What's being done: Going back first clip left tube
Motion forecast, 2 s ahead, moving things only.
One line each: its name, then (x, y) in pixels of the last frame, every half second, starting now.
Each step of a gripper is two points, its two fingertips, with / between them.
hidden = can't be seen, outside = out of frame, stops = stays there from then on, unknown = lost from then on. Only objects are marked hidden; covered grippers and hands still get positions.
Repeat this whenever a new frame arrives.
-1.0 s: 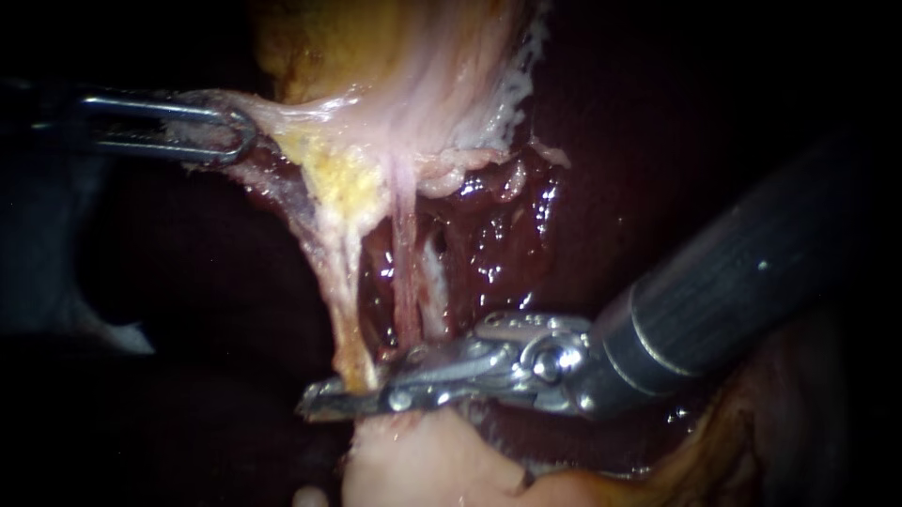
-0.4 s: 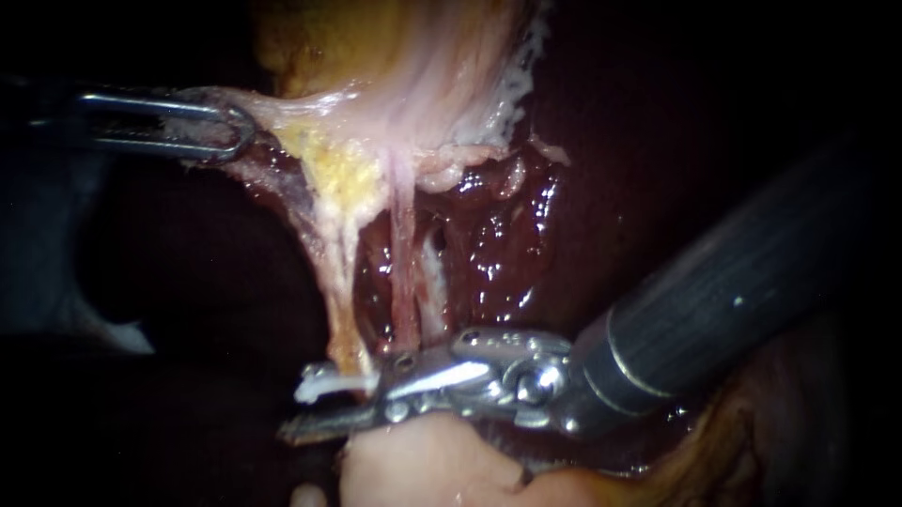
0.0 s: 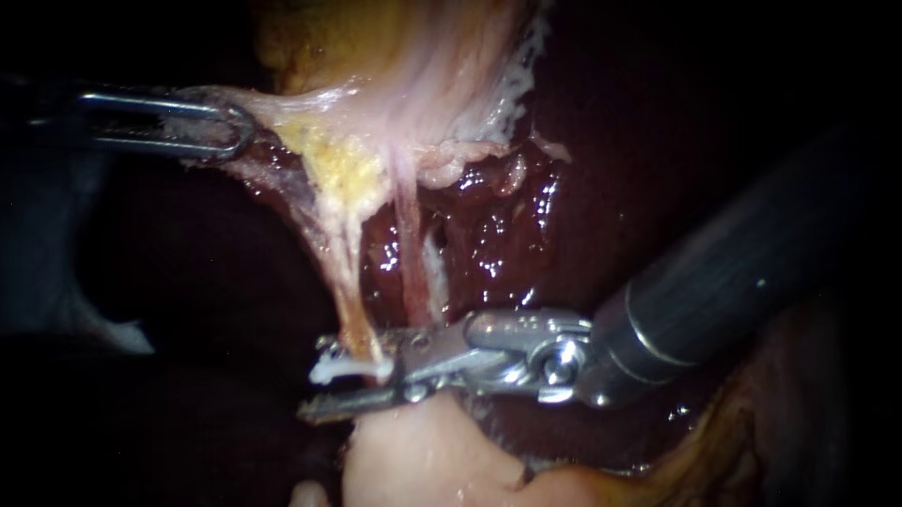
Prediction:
yellow-pink gallbladder with ducts: (382, 107) (382, 107) (382, 107) (382, 107) (403, 108)
left gripper: (252, 127)/(249, 138) (250, 127)/(247, 138) (249, 127)/(246, 138) (248, 127)/(245, 138) (293, 140)/(290, 151)
right gripper: (318, 342)/(300, 411) (408, 306)/(398, 387) (486, 274)/(478, 358) (531, 246)/(526, 332) (532, 248)/(528, 334)

